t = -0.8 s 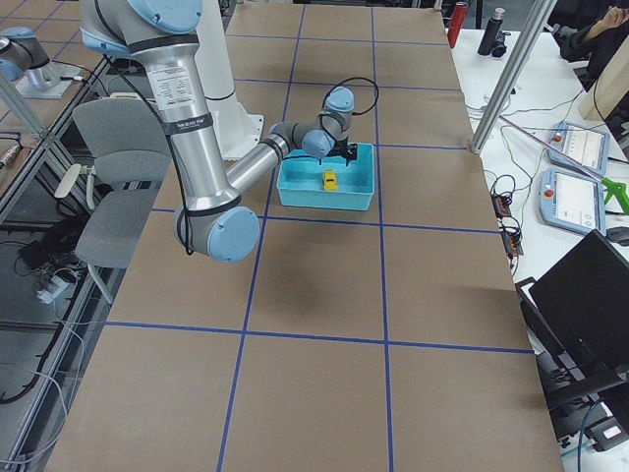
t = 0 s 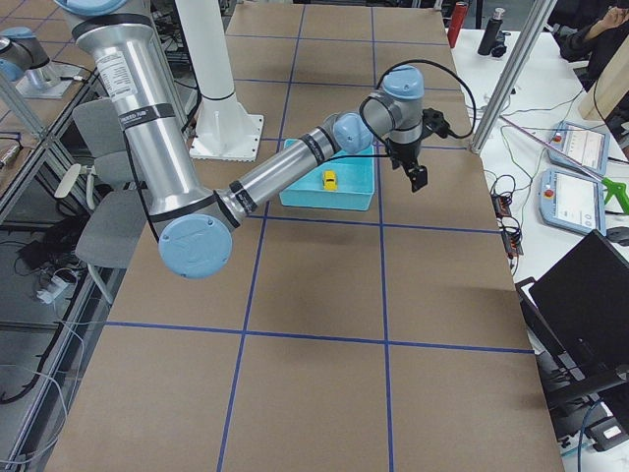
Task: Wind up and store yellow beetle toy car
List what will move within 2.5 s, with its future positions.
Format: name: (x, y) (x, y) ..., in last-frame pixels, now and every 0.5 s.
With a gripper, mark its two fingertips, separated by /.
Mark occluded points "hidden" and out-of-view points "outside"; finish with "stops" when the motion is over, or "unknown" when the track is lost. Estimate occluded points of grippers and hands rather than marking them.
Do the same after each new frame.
robot's right gripper: (395, 170)/(414, 191) (393, 269)/(395, 300) (383, 294)/(384, 326) stops

